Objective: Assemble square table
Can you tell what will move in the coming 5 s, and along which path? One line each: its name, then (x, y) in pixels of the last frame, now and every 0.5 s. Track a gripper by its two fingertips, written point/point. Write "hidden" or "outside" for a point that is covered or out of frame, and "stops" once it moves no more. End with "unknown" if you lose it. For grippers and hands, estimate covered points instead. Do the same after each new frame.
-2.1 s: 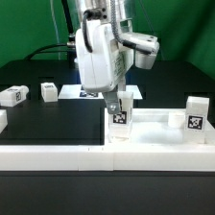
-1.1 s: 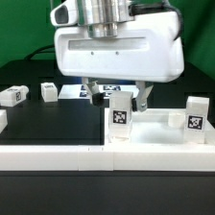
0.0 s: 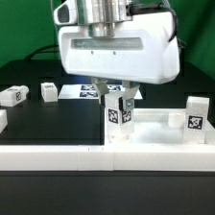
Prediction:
white table leg: (120, 116) (125, 117) (120, 117) (120, 117) (120, 117) (120, 117) (122, 117) stops
gripper: (110, 106)/(124, 109) (124, 105)/(121, 110) (123, 103)/(123, 113) (114, 103)/(134, 112) (108, 108)/(138, 115) (117, 109)/(129, 114) (129, 112)/(128, 117) (130, 111)/(129, 118) (112, 110)/(133, 116) (105, 109)/(142, 114) (115, 111)/(129, 114)

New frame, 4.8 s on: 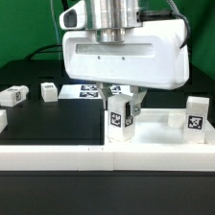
gripper: (114, 111)/(131, 113) (121, 108)/(126, 113) (129, 111)/(123, 117) (118, 110)/(127, 122) (111, 110)/(136, 120) (114, 112)/(135, 117) (117, 111)/(125, 117) (129, 112)/(120, 118) (126, 111)/(129, 123) (118, 112)/(138, 122) (116, 111)/(139, 117)

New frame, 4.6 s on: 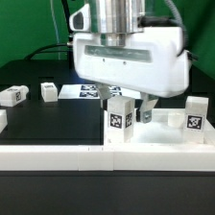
white table leg: (196, 120) (196, 120) (196, 120) (196, 120) (193, 120) (192, 120) stops
gripper: (113, 111)/(140, 120) (115, 112)/(135, 117) (119, 112)/(128, 117) (127, 109)/(124, 115) (125, 109)/(118, 115) (135, 102)/(120, 115) (163, 84)/(154, 96) (163, 84)/(156, 95) (158, 82)/(157, 96) (156, 86)/(156, 99) (153, 95)/(156, 111)

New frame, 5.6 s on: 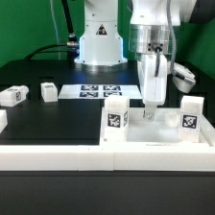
white table leg: (117, 119) (117, 119) (116, 119) (114, 117) (109, 109) (110, 103) (116, 99) (130, 96) (144, 94) (149, 90) (139, 84)
white table leg: (191, 120) (191, 120) (190, 120) (188, 118) (179, 108) (166, 100) (154, 93) (143, 87) (133, 82) (118, 76) (100, 70)
white square tabletop: (150, 130) (150, 130) (150, 131) (148, 130) (138, 125) (121, 121) (111, 117) (111, 113) (111, 110) (107, 105) (96, 102)
gripper: (147, 108)/(150, 118) (146, 111)/(148, 118) (147, 114)/(147, 115) (147, 114)/(147, 115) (127, 106)/(127, 106) (109, 104)/(110, 105) (91, 104)/(93, 104) (83, 104)/(85, 104) (69, 105)/(72, 105) (71, 100)/(74, 100) (77, 101)/(79, 101)

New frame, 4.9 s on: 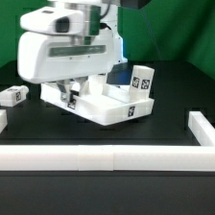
white table leg: (141, 84) (133, 83) (138, 84) (162, 91) (175, 94) hidden hidden hidden hidden (177, 97) (177, 97)
white table leg: (100, 70) hidden (85, 73) (105, 87) (116, 91) (118, 94) (118, 96) stops
white square tabletop: (98, 101) (94, 103) (109, 107) (134, 120) (149, 125) (154, 128) (155, 130) stops
gripper: (69, 101)/(71, 100) (80, 103)/(81, 102) (110, 111)/(110, 110) (135, 128)/(135, 127) (140, 131)/(140, 130) (154, 138)/(153, 136) (154, 142)/(153, 138) (155, 146)/(150, 135) (154, 146)/(149, 135) (122, 98)/(122, 91) (109, 84)/(125, 82)

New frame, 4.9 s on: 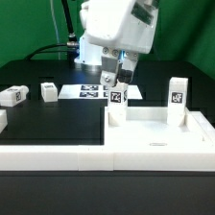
gripper: (111, 84)/(123, 82) (85, 72)/(110, 72) (53, 65)/(88, 66) (42, 68)/(78, 67) (32, 67)/(66, 64) (33, 80)/(64, 76) (34, 82)/(64, 78) (33, 85)/(62, 81) (33, 86)/(62, 82) (37, 94)/(64, 90) (44, 93)/(57, 91)

